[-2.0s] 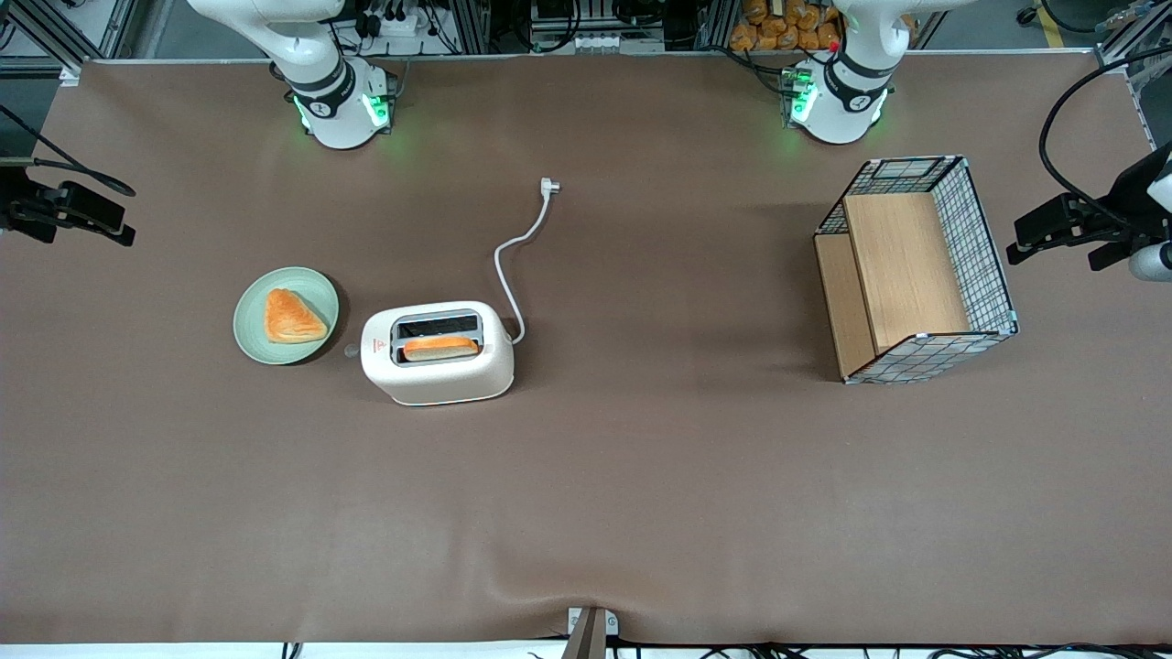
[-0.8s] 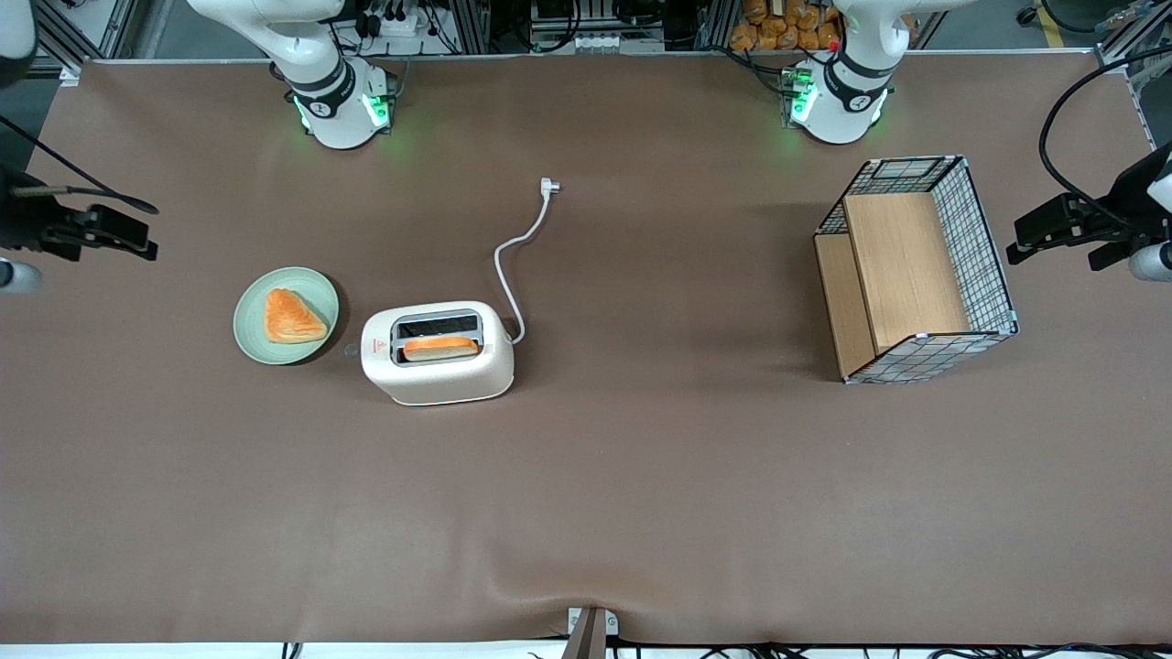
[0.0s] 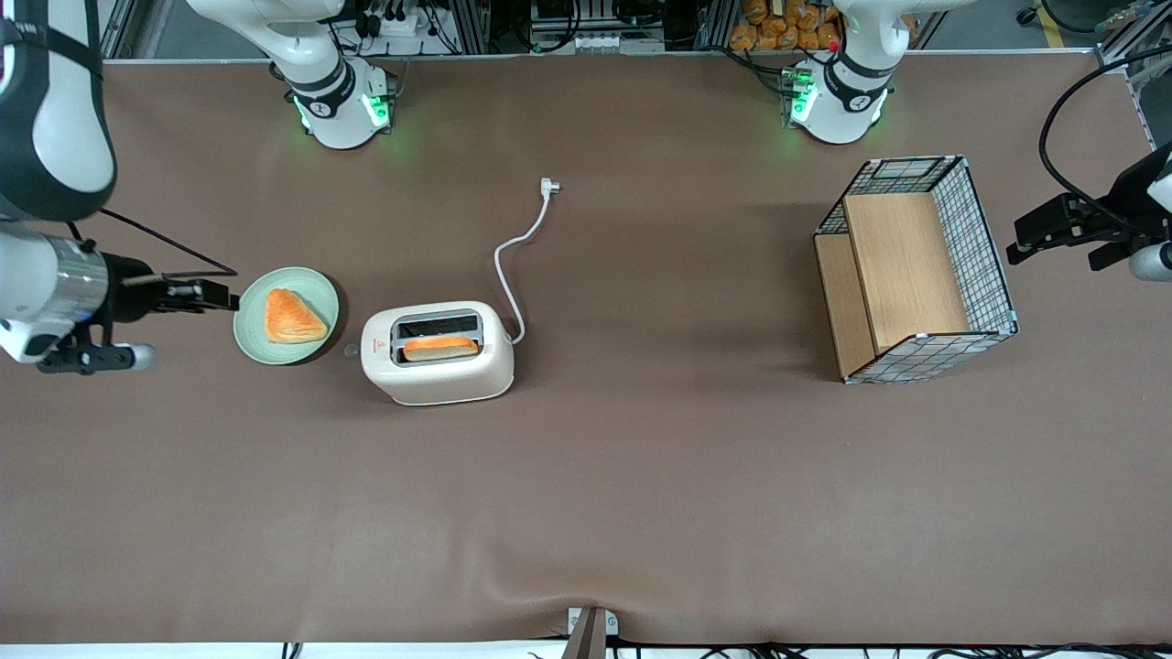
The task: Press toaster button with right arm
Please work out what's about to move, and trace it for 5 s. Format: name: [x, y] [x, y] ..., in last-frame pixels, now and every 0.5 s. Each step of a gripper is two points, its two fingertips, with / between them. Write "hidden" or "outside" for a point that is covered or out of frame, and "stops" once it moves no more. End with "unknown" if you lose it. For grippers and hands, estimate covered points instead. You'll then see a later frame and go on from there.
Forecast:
gripper: [204, 306]/[239, 303] [274, 328]/[275, 328] [327, 343]/[327, 343] [346, 340]/[347, 340] [353, 342]/[354, 342] [353, 345]/[354, 345] [352, 348]/[353, 348] [354, 353]/[354, 353] [356, 358]/[356, 358] stops

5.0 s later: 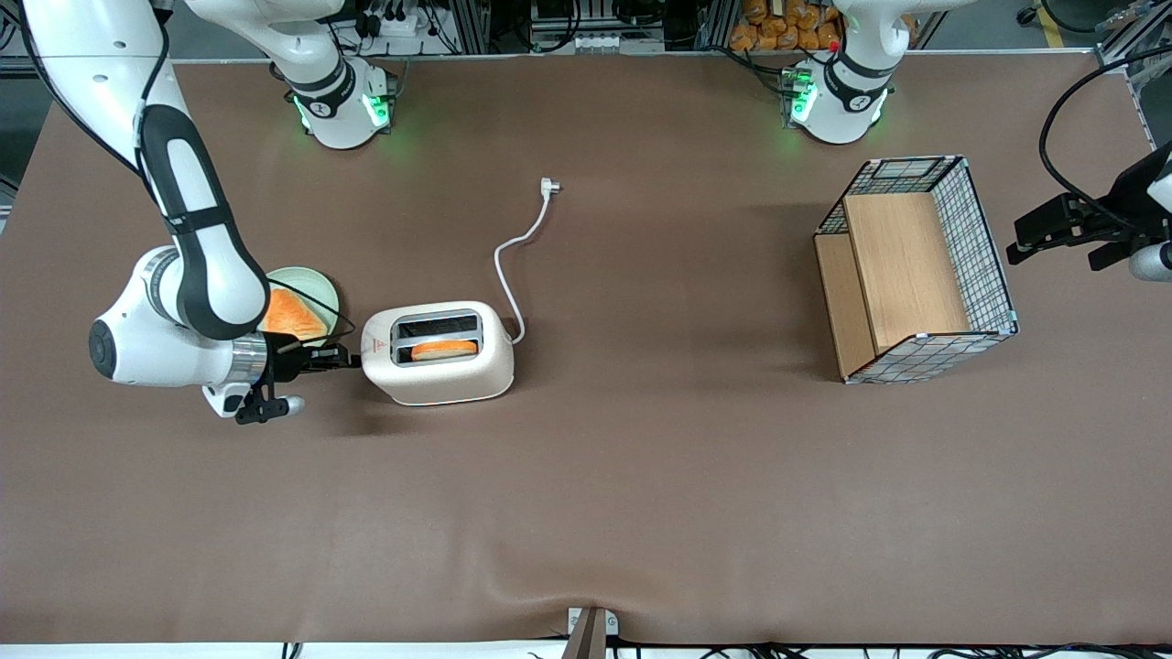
gripper: [359, 362]/[360, 361] [361, 365]/[361, 365] [360, 365]/[361, 365] [360, 365]/[361, 365] [361, 365]/[361, 365] [353, 371]/[356, 370] [323, 380]/[351, 372] [277, 400]/[317, 383] [225, 400]/[268, 381] [156, 363]/[213, 355] [85, 279]/[155, 279]

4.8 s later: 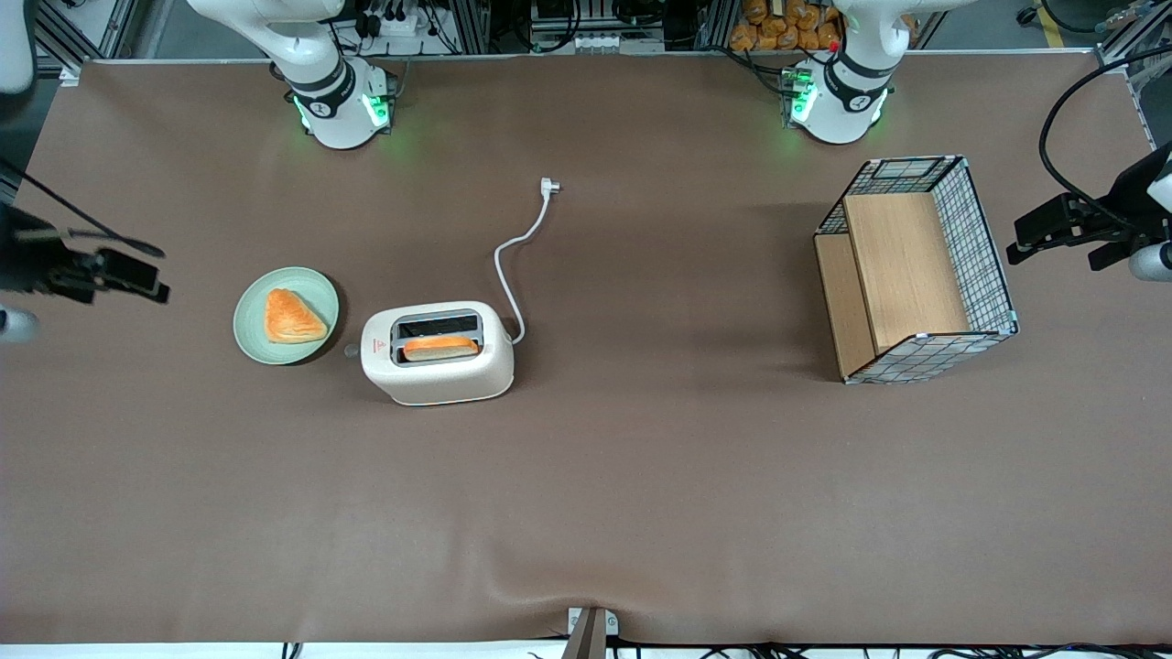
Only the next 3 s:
gripper: [101, 301]/[169, 300] [70, 261]/[143, 263] [60, 244]/[134, 246] stops

